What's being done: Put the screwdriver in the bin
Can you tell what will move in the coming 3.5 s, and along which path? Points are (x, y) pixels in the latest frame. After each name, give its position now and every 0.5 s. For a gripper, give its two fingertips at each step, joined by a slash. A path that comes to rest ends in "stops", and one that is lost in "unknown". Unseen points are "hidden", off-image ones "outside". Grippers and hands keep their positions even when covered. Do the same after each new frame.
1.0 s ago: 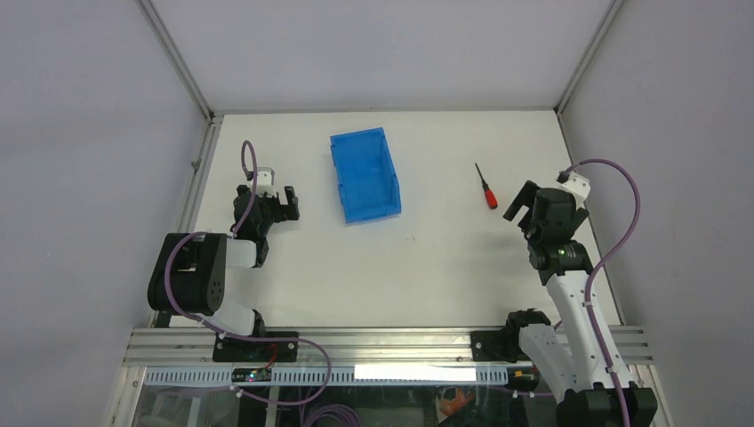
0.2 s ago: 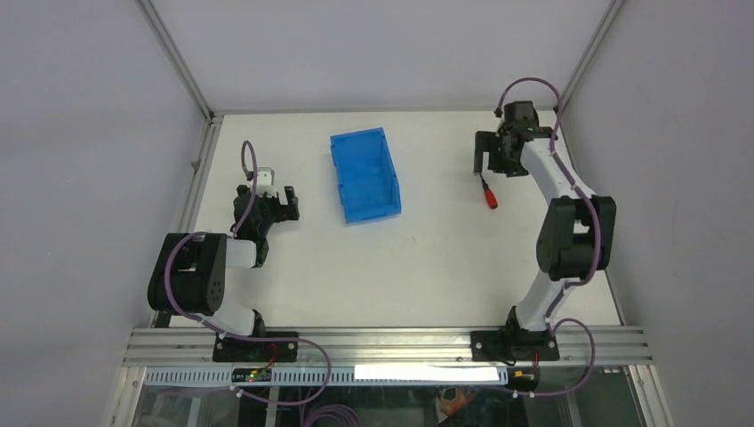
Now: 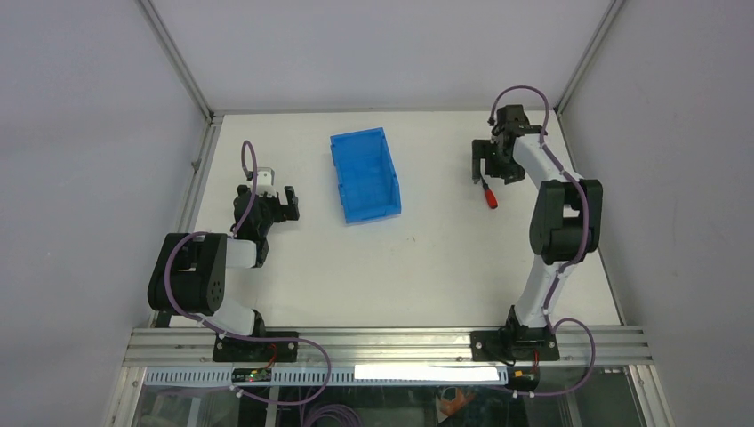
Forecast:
red-handled screwdriver: (485, 186) (489, 184) (492, 166) (438, 160) (370, 167) (366, 181) (367, 189) (368, 190)
robot's right gripper: (476, 181)/(504, 182) (489, 195)/(490, 195) (493, 173)/(496, 173) (412, 151)/(416, 151) (364, 170)/(368, 169) (365, 186)/(369, 184) (362, 190)/(373, 186) (385, 144)/(419, 140)

